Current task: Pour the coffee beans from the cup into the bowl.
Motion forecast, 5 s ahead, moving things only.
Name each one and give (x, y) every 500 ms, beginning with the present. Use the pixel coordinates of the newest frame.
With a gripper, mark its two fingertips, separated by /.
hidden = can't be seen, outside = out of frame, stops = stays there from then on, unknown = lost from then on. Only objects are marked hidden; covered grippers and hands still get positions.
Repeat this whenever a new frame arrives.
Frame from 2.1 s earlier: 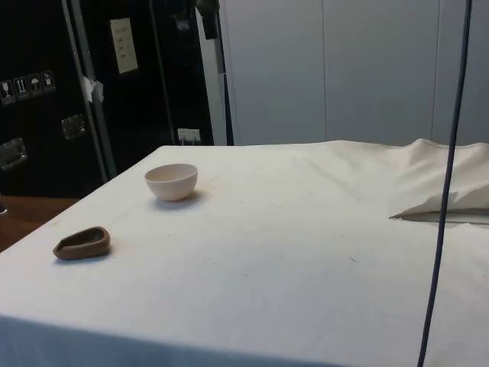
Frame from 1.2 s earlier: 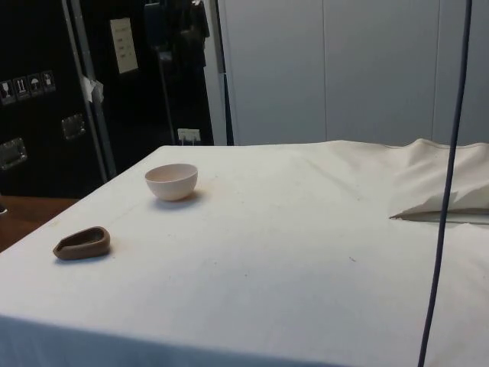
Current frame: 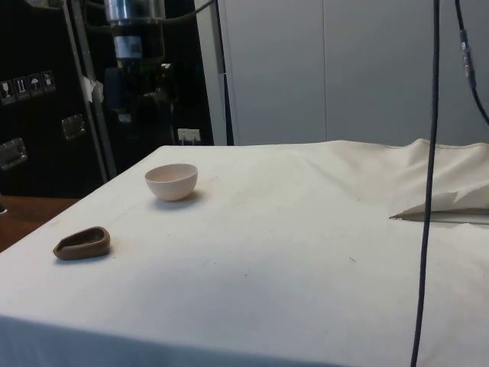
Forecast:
black two-finger gripper: (131, 141)/(165, 129) (110, 160)/(149, 145) (102, 177)/(144, 161) (84, 182)/(131, 167) (71, 193)/(123, 180) (74, 200)/(128, 188) (76, 204)/(130, 192) (75, 205)/(131, 194) (77, 213)/(133, 201) (83, 222)/(137, 209) (86, 228)/(139, 213)

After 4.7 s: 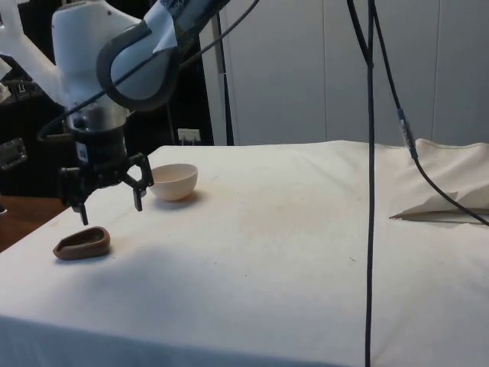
black two-finger gripper: (86, 225)/(140, 211) (87, 230)/(139, 214) (88, 233)/(140, 216) (90, 235)/(141, 218) (90, 236)/(141, 221) (87, 239)/(139, 224) (89, 239)/(141, 226) (92, 238)/(144, 227) (93, 236)/(145, 226) (88, 236)/(142, 228) (92, 237)/(138, 231)

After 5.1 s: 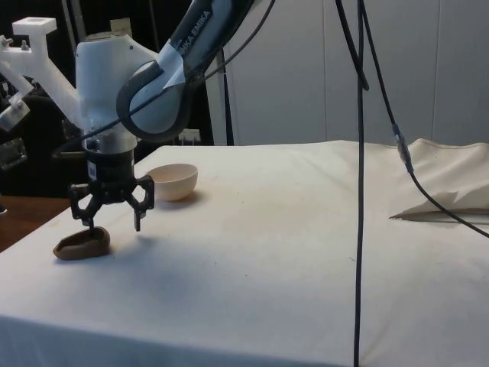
brown spouted cup: (82, 243) (92, 240) (89, 234) (88, 222) (91, 203) (98, 187) (102, 172) (107, 161) (113, 152) (121, 146) (129, 141)
black two-finger gripper: (92, 238)/(138, 232) (112, 239)/(120, 238) (110, 233)/(119, 232) (110, 221)/(119, 220) (114, 203)/(123, 202) (119, 187)/(128, 186) (123, 172)/(132, 170) (127, 161)/(136, 159) (133, 151)/(141, 150) (139, 146)/(147, 144) (146, 140)/(154, 139)

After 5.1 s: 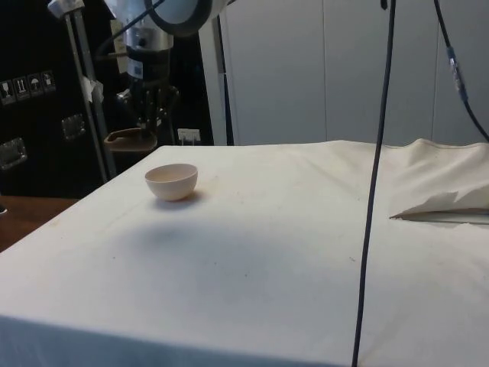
brown spouted cup: (131, 140) (138, 137) (147, 131) (155, 126) (160, 123) (159, 124) (161, 126) (166, 127) (172, 126) stops
black two-finger gripper: (147, 139)/(155, 138) (154, 136)/(161, 135) (160, 130)/(167, 128) (167, 124)/(174, 123) (171, 122)/(178, 120) (169, 122)/(176, 121) (170, 124)/(176, 121) (175, 124)/(180, 122) (179, 123)/(184, 121) (180, 123)/(185, 120) (180, 120)/(184, 117)

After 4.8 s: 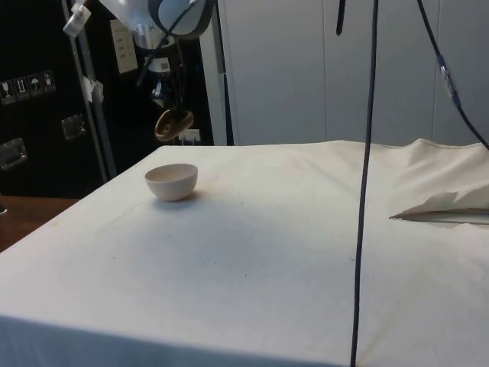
black two-finger gripper: (180, 121)/(184, 118) (180, 119)/(185, 115) (181, 115)/(185, 112) (181, 112)/(185, 109) (179, 111)/(184, 108) (175, 111)/(180, 108) (174, 112)/(178, 108) (174, 110)/(178, 106) (173, 109)/(177, 106) stops

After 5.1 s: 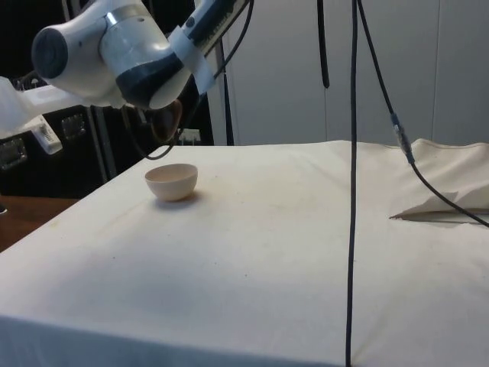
brown spouted cup: (166, 120) (165, 115) (162, 110) (160, 105) (158, 100) (157, 95) (156, 89) (154, 88) (153, 94) (154, 96) (155, 99)
black two-finger gripper: (170, 108)/(174, 104) (169, 103)/(173, 99) (166, 97)/(169, 93) (163, 92)/(166, 87) (160, 86)/(163, 81) (159, 81)/(162, 75) (158, 75)/(160, 70) (156, 75)/(158, 69) (155, 80)/(157, 75) (156, 83)/(159, 78) (158, 85)/(161, 81)

